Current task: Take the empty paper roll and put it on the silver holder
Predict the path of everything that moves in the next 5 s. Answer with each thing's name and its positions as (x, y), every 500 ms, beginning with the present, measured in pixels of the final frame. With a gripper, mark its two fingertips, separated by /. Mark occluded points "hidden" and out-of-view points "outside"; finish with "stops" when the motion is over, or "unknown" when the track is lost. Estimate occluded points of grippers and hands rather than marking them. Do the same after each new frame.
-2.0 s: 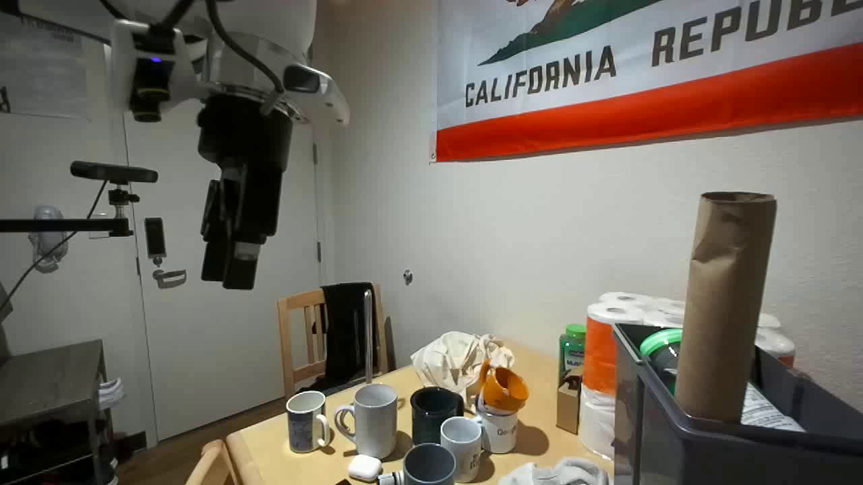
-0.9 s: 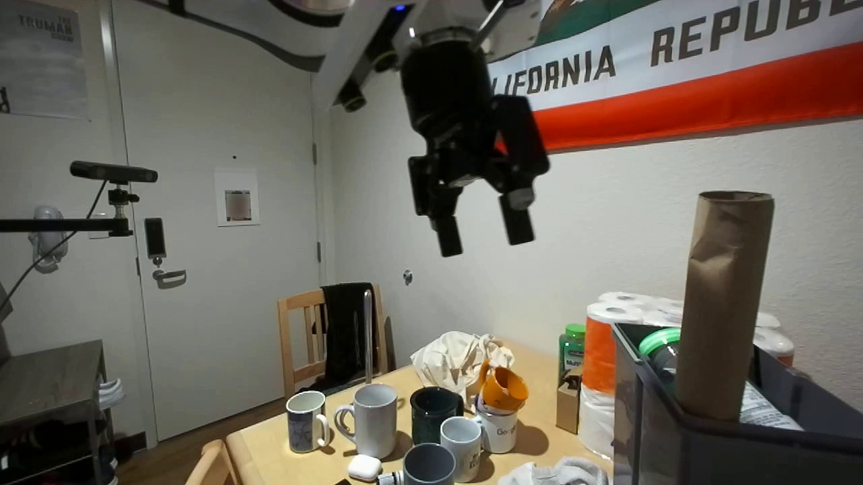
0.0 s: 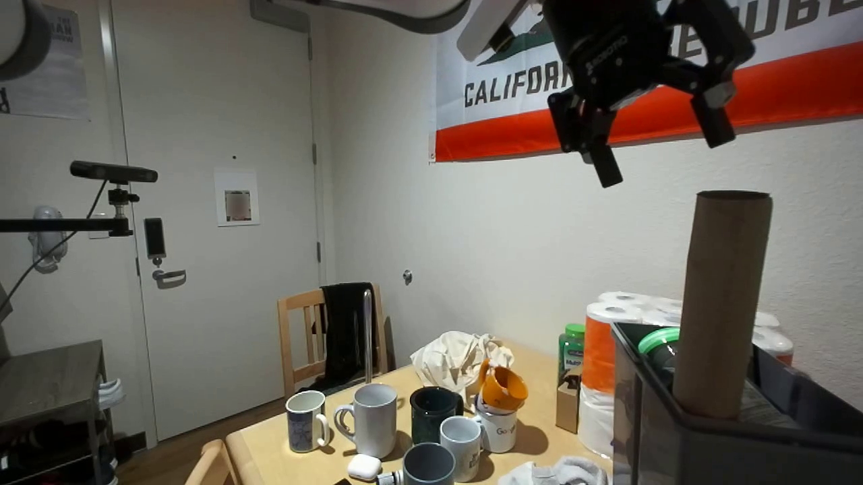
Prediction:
brown cardboard paper roll: (721, 321) (721, 321) (721, 321) (718, 321) (713, 321) (708, 321) (690, 321) (677, 314) (667, 279) (651, 223) (594, 197)
white drink can: hidden hidden hidden hidden hidden (720, 339) (729, 339) (737, 340) stops
gripper: (719, 146)/(616, 184) (747, 189)/(637, 211) (721, 222)/(624, 228) (714, 226)/(619, 233) (674, 196)/(589, 214) (690, 200)/(598, 219) (681, 236)/(626, 243) (656, 242)/(648, 243) (649, 184)/(644, 186) (616, 112)/(612, 114) (576, 92)/(572, 95)

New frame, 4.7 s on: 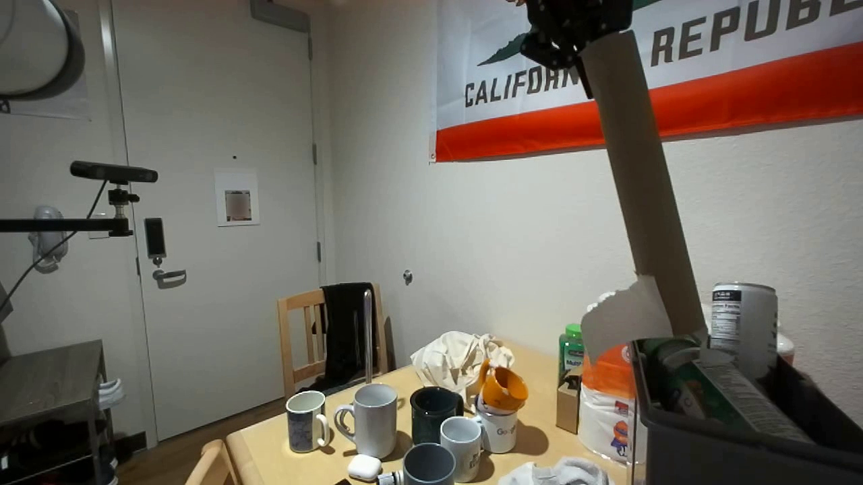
brown cardboard paper roll: (643, 197) (551, 197) (458, 198) (393, 212) (370, 225) (367, 232) (364, 239) (361, 250) (358, 260) (353, 274) (347, 290)
gripper: (603, 91)/(599, 94) (537, 110)/(534, 112) (440, 142)/(437, 143) (379, 154)/(377, 154) (353, 176)/(350, 177) (352, 181)/(349, 181) (353, 184)/(351, 184) (350, 194)/(347, 194) (344, 208)/(341, 208) (339, 222)/(337, 222) (333, 239)/(331, 239)

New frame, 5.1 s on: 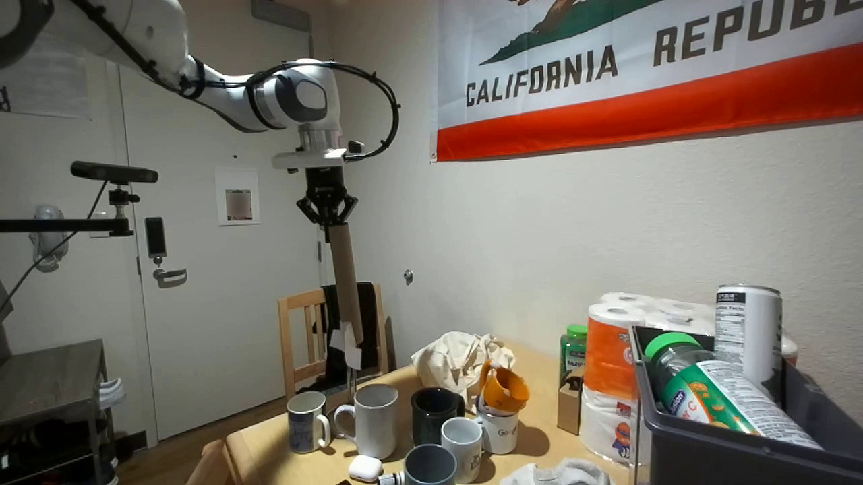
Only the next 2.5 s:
brown cardboard paper roll: (347, 292) (350, 297) (354, 302) (352, 301) (351, 363) (352, 365)
gripper: (333, 241)/(331, 241) (344, 255)/(325, 255) (356, 250)/(318, 250) (356, 239)/(319, 239) (356, 228)/(319, 229) (371, 223)/(334, 225)

